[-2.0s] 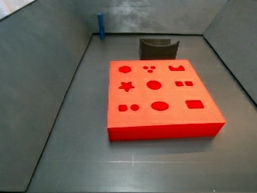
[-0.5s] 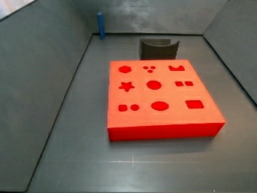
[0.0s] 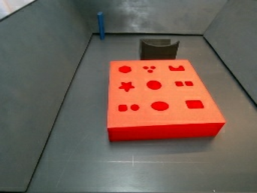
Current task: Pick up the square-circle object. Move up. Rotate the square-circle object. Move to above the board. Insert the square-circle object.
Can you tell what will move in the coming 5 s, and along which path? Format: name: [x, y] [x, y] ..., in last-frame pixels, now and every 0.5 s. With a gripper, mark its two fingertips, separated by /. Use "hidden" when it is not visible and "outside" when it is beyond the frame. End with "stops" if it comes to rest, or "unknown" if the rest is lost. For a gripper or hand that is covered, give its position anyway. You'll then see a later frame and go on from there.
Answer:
blue square-circle peg: [101, 26] [101, 26] [101, 26] [101, 26] [101, 26] [101, 25] [101, 24] [102, 23] [102, 16] [106, 10] [109, 4]
gripper: outside [111, 8]/[91, 7] [111, 14]/[90, 14] [110, 17]/[90, 17] [112, 19]/[92, 19] [108, 22]/[96, 21] [106, 19]/[97, 19] [107, 19]/[98, 19] [107, 12]/[98, 12] [108, 4]/[98, 4] outside

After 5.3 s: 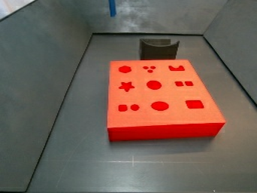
blue square-circle peg: [112, 1] [111, 5] [110, 9] [111, 22] [112, 36] [112, 44] stops
gripper: outside outside outside [118, 21]/[106, 20] [118, 36]/[107, 36] [119, 39]/[108, 38] [126, 34]/[101, 34] [125, 20]/[99, 19] [124, 22]/[101, 19] [121, 24]/[103, 18] [117, 25]/[107, 17]

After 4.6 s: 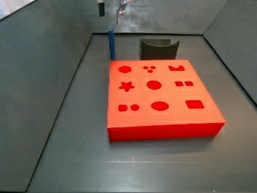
blue square-circle peg: [112, 44] [112, 44] [112, 44] [112, 44] [112, 44] [107, 32] [103, 21] [98, 3] [102, 1] hidden hidden
gripper: [120, 24]/[104, 17] [116, 25]/[108, 17] [112, 25]/[112, 16] [111, 33]/[112, 24] [112, 48]/[113, 37] [109, 39]/[110, 34] [103, 22]/[105, 18] [96, 0]/outside outside outside outside

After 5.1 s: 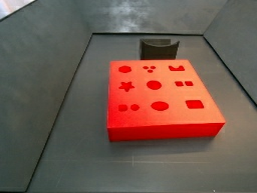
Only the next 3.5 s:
blue square-circle peg: hidden hidden hidden [121, 2] [131, 27] [138, 60] [131, 76] [126, 82]
gripper: outside outside outside outside [146, 33]/[121, 34] [155, 66]/[134, 67] [138, 83]/[118, 84] [137, 86]/[117, 88]

